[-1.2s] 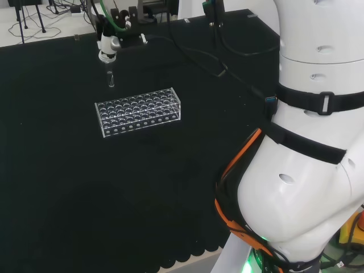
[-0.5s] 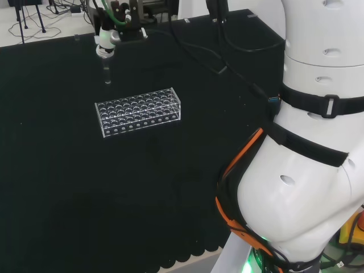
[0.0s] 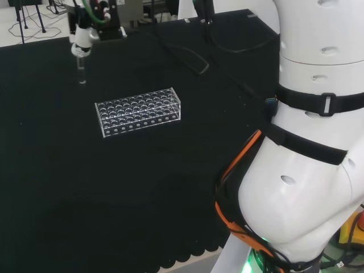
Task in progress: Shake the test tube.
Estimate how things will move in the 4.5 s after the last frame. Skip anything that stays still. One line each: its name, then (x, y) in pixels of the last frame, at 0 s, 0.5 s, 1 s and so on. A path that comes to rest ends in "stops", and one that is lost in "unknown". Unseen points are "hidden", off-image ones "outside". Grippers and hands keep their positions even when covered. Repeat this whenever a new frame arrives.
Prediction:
clear test tube with white wrapping: (81, 57) (93, 61) (121, 53) (149, 45) (177, 36) (144, 42) (110, 47) (131, 48) (157, 45) (160, 44)
robot's hand: (86, 48) (97, 51) (171, 49) (213, 27) (180, 29) (127, 35) (106, 38) (135, 41) (170, 34) (157, 37)

